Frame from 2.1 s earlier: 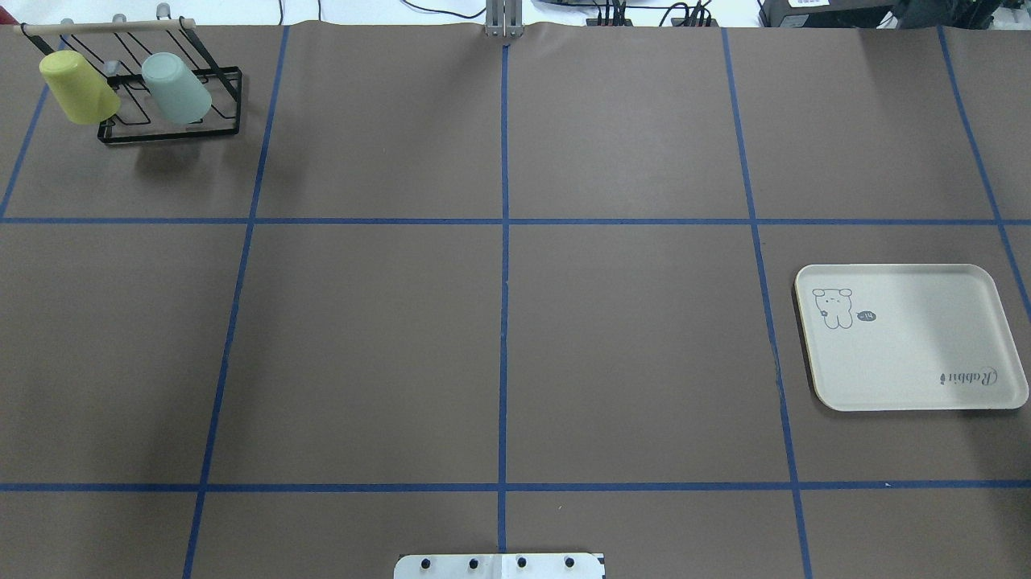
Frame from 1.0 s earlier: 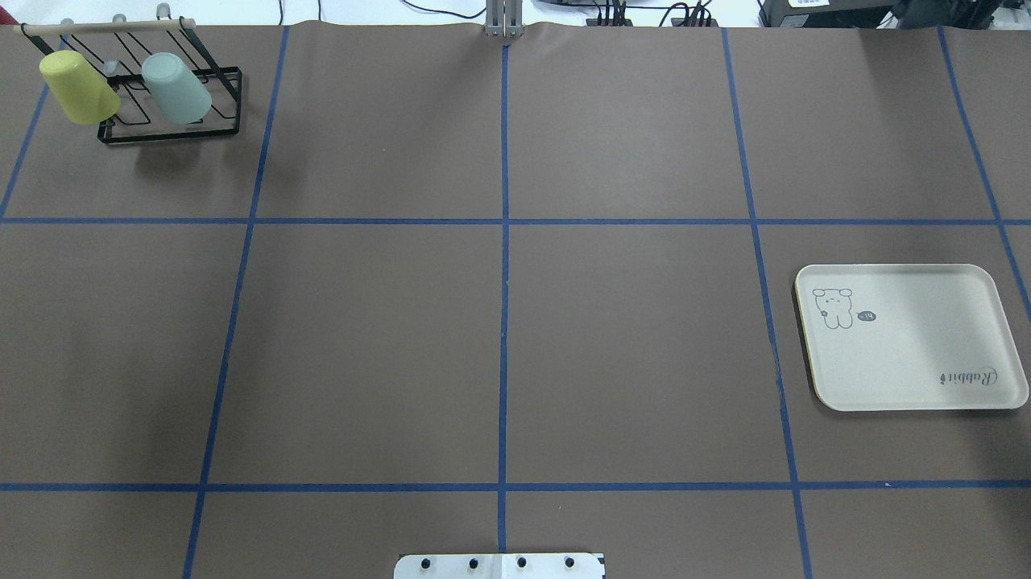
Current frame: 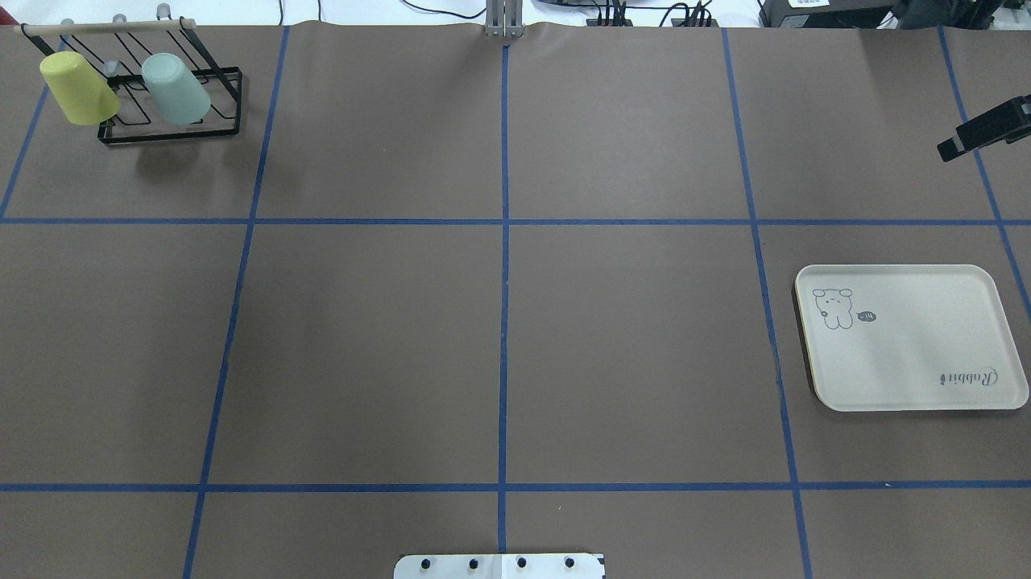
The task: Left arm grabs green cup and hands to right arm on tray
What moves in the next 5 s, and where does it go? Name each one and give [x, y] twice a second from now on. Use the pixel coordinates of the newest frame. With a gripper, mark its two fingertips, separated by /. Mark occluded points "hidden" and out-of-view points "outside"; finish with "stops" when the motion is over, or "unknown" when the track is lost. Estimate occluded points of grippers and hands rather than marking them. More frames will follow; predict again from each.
pale green cup: [176, 88] [176, 88] [176, 88] [176, 88] [176, 88] [181, 88] [174, 79] [151, 54] [119, 37] [123, 33] [187, 54]
robot's left gripper: outside/[0, 66] [69, 49]/[131, 59] [118, 48]/[179, 58] [141, 61]/[202, 73] [145, 71]/[205, 84] [154, 77]/[202, 89] [149, 69]/[192, 79] [120, 40]/[164, 49] [78, 19]/[123, 24] [81, 21]/[126, 16] [161, 61]/[196, 43]
robot's right gripper: [942, 154]/[1000, 136] [894, 162]/[951, 145] [883, 169]/[939, 152] [880, 171]/[937, 153] [880, 171]/[937, 154] [880, 172]/[936, 155] [880, 171]/[936, 154] [880, 171]/[936, 154] [868, 170]/[923, 154] [787, 158]/[840, 161] [707, 136]/[753, 163]

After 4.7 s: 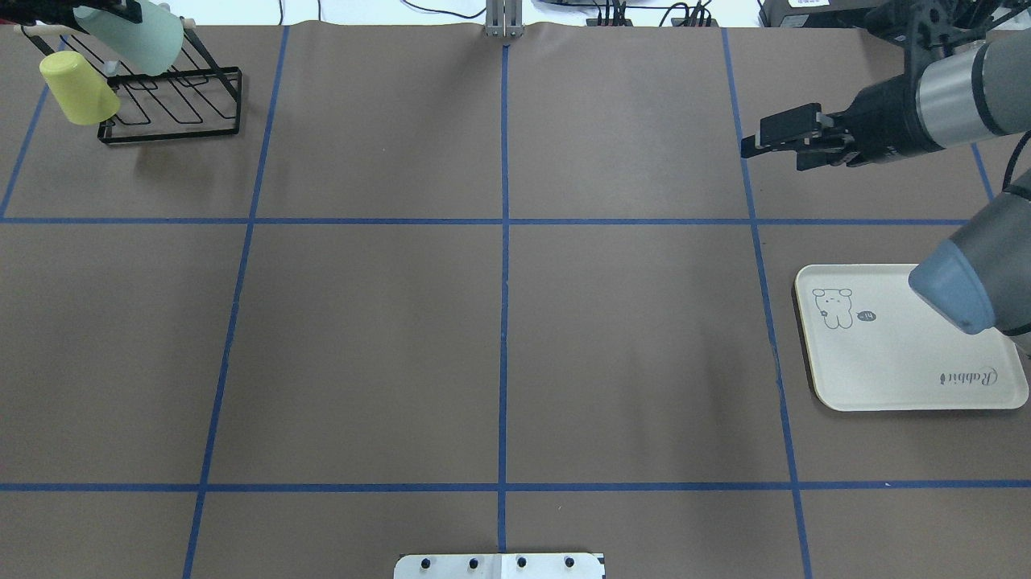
pale green cup: [132, 32] [230, 72] [317, 154] [367, 208] [404, 198] [418, 213] [424, 231] [430, 249] [436, 263] [441, 268] [444, 270]
robot's left gripper: [104, 32]/[145, 22] [203, 82]/[233, 58] [292, 161]/[313, 130] [342, 227]/[363, 191] [378, 216]/[395, 164] [392, 234]/[406, 178] [402, 262]/[417, 207] [402, 270]/[418, 216] [406, 278]/[422, 224] [411, 289]/[428, 236] [412, 291]/[430, 238]
robot's right gripper: [744, 150]/[795, 162] [694, 126]/[732, 166] [652, 146]/[682, 198] [596, 186]/[607, 245] [552, 231]/[549, 290] [536, 231]/[523, 293] [526, 217]/[511, 282] [520, 200]/[506, 268] [489, 174]/[482, 246] [479, 169]/[474, 240] [470, 175]/[470, 236]

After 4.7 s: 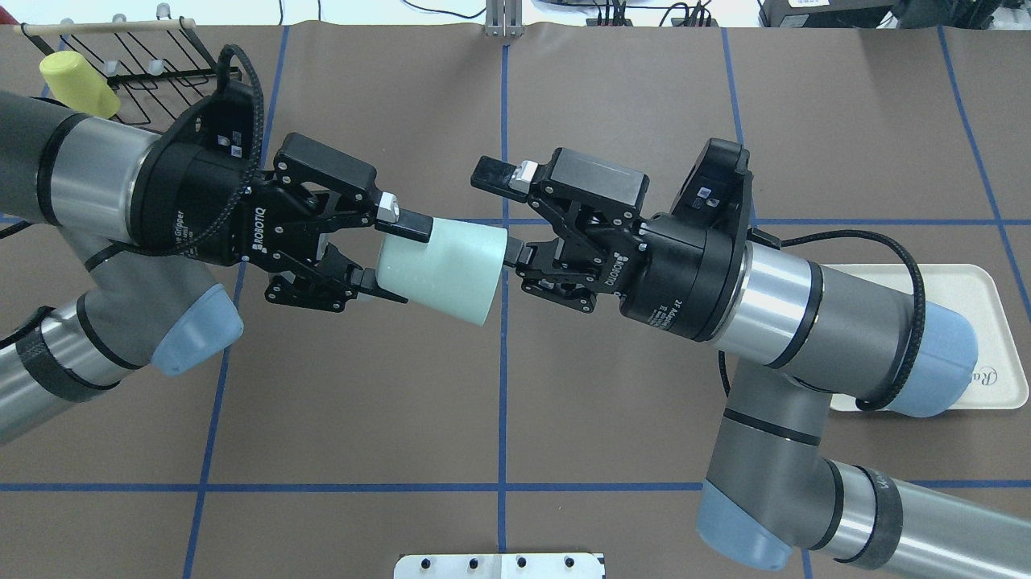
pale green cup: [443, 269] [445, 271] [447, 273] [449, 275] [454, 270] [461, 264] [474, 251] [489, 238] [574, 194] [683, 158] [769, 173]
robot's left gripper: [412, 290]/[429, 237] [413, 292]/[430, 238] [413, 292]/[431, 239] [416, 297]/[434, 243] [419, 301]/[438, 249] [420, 302]/[439, 249] [419, 308]/[440, 249] [411, 322]/[436, 252] [407, 319]/[432, 253] [340, 292]/[368, 253] [218, 229]/[250, 210]
robot's right gripper: [472, 173]/[471, 236] [469, 180]/[470, 241] [465, 206]/[471, 263] [468, 194]/[475, 249] [462, 203]/[467, 236] [461, 210]/[465, 230] [465, 214]/[466, 222] [491, 205]/[491, 208] [568, 160]/[569, 163] [670, 122]/[672, 125] [746, 154]/[749, 156]

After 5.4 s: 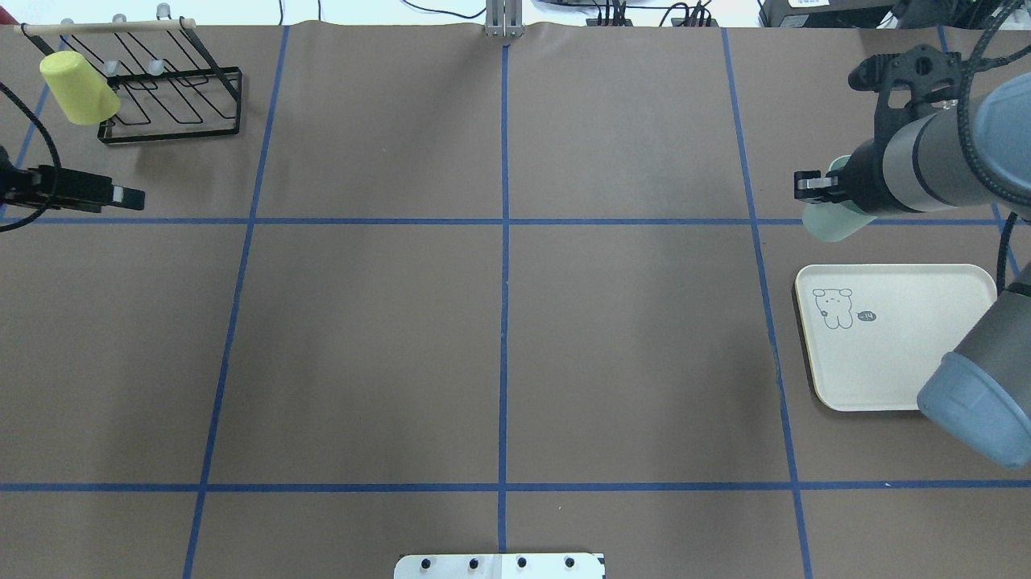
pale green cup: [844, 201] [907, 222] [915, 256] [925, 281] [937, 306] [941, 304] [938, 303] [926, 312] stops
robot's left gripper: [106, 206]/[146, 204] outside/[21, 200] outside outside outside outside outside outside outside outside outside
robot's right gripper: [813, 195]/[816, 195] [878, 225]/[881, 224] [884, 258]/[889, 257] [890, 279]/[894, 278] [914, 311]/[917, 310] [915, 297]/[918, 297] [912, 304]/[917, 303] [892, 319]/[919, 312] [907, 317]/[964, 303] [958, 294]/[1019, 278] outside

